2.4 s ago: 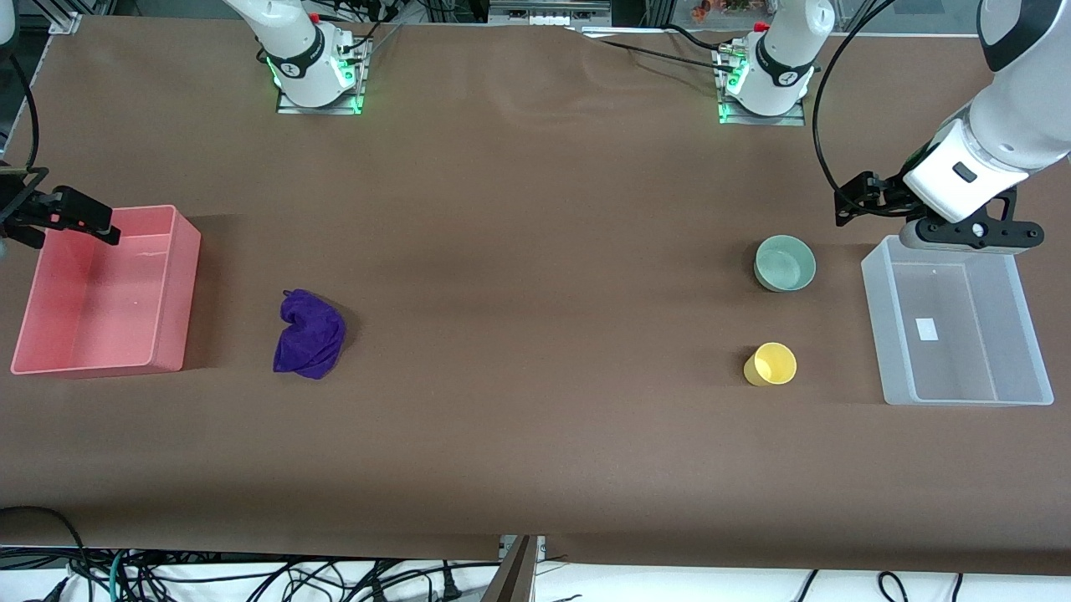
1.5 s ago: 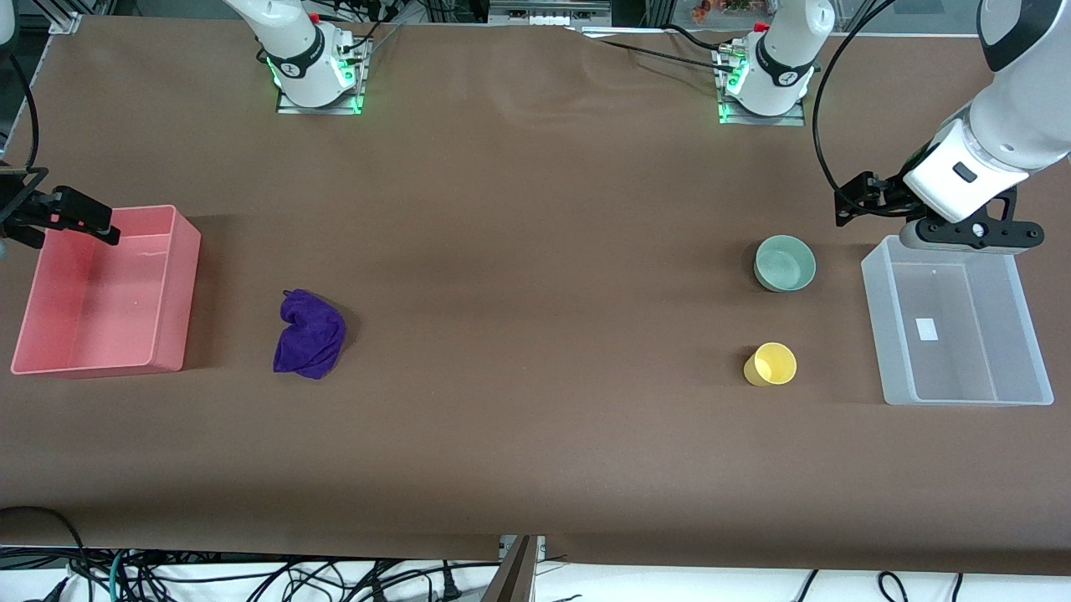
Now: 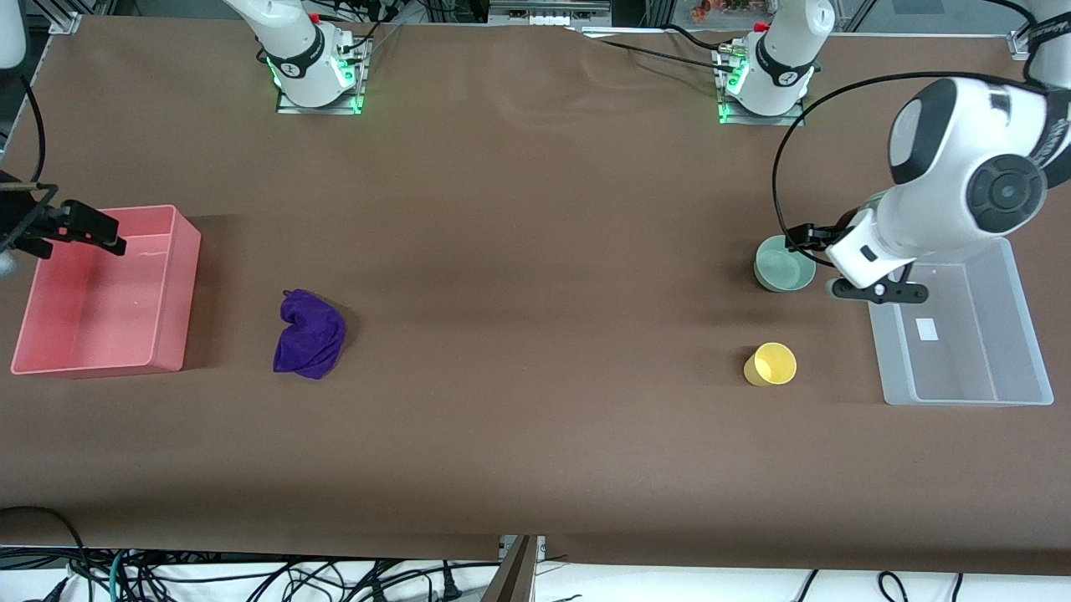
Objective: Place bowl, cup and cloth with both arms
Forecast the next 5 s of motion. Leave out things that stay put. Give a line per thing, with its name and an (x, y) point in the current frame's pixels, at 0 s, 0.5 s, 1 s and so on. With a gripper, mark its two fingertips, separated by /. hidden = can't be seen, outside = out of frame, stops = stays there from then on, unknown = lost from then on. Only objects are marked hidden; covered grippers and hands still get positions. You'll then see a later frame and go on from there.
purple cloth: (310, 334) (310, 334) (310, 334) (310, 334) (310, 334) (309, 334) (307, 335) (289, 334) (215, 304) (161, 292) (108, 280)
green bowl: (785, 263) (785, 263) (785, 263) (785, 263) (785, 263) (791, 266) (823, 270) (900, 289) (945, 297) (941, 302) (936, 308)
robot's left gripper: (792, 245)/(845, 250) (788, 246)/(835, 256) (798, 261)/(837, 283) (790, 271)/(820, 298) (795, 282)/(806, 293) (800, 291)/(800, 292) (829, 293)/(830, 294) (926, 317)/(927, 318) (960, 323)/(961, 324) (955, 332)/(956, 333) (958, 335)/(979, 359)
robot's right gripper: (53, 252)/(120, 249) (94, 289)/(156, 285) (165, 333)/(219, 328) (240, 346)/(289, 346) (276, 333)/(320, 335) (287, 329)/(324, 331) (305, 331)/(309, 332) (274, 324)/(275, 324) (178, 288)/(179, 288) (71, 265)/(72, 265) (30, 252)/(32, 252)

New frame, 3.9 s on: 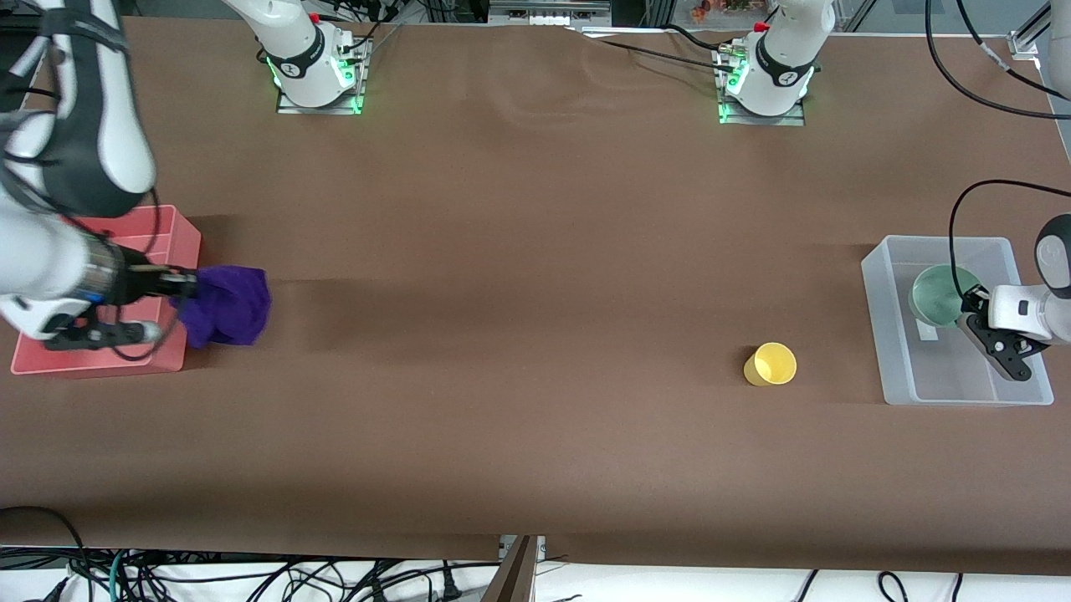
purple cloth: (223, 306) (169, 294) (115, 282) (80, 274) (114, 279) (129, 282) stops
yellow cup: (770, 365) (770, 365) (770, 365) (770, 365) (770, 365) (770, 365) (769, 365) (766, 363) (773, 360) (872, 334) (934, 308)
robot's left gripper: (961, 321)/(962, 322) (958, 332)/(959, 333) (954, 334)/(972, 354) (941, 317)/(986, 355) (837, 330)/(891, 349) (783, 350)/(830, 362) (762, 356)/(793, 362) (775, 361)/(778, 362) (782, 366)/(784, 366) (883, 342)/(885, 343) (976, 309)/(978, 310)
robot's right gripper: (194, 292)/(195, 292) (81, 267)/(82, 267) (32, 252)/(33, 252) (44, 258)/(46, 258) (83, 263)/(85, 263) (106, 269)/(107, 269) (122, 274)/(123, 274) (112, 277)/(133, 274) (47, 285)/(101, 276) (63, 292)/(120, 283) (116, 283)/(175, 277)

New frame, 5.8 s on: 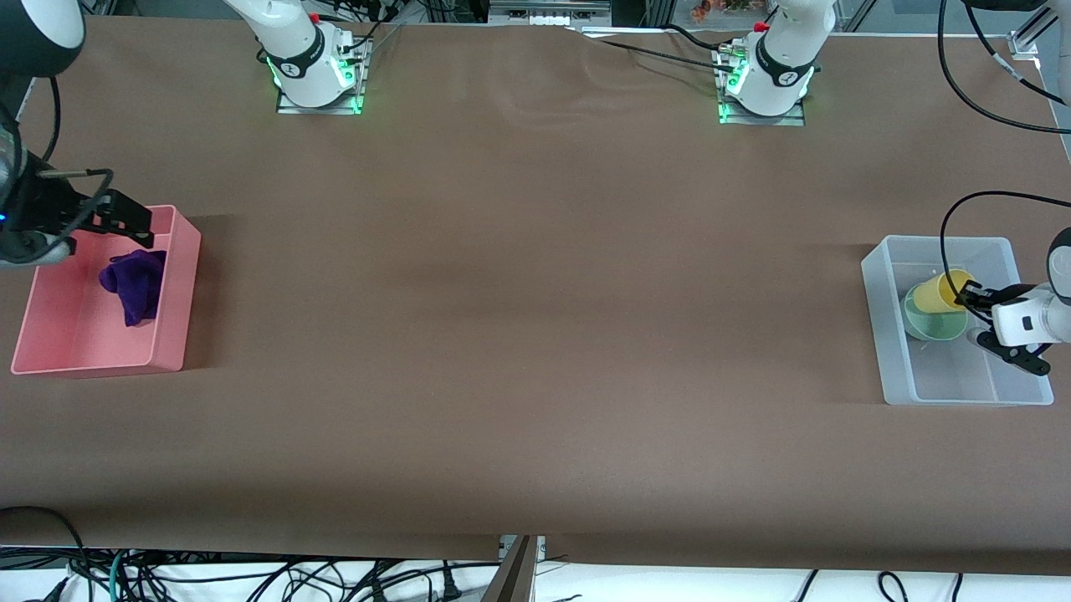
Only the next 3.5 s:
robot's left gripper: (959, 299)/(960, 300) (950, 292)/(968, 302) (965, 296)/(1015, 326) (906, 267)/(967, 295) (886, 240)/(952, 271) (872, 224)/(938, 244) (863, 211)/(927, 226) (867, 207)/(930, 221)
robot's right gripper: (75, 248)/(146, 242) (66, 238)/(137, 234) (65, 228)/(134, 226) (58, 232)/(127, 231) stops

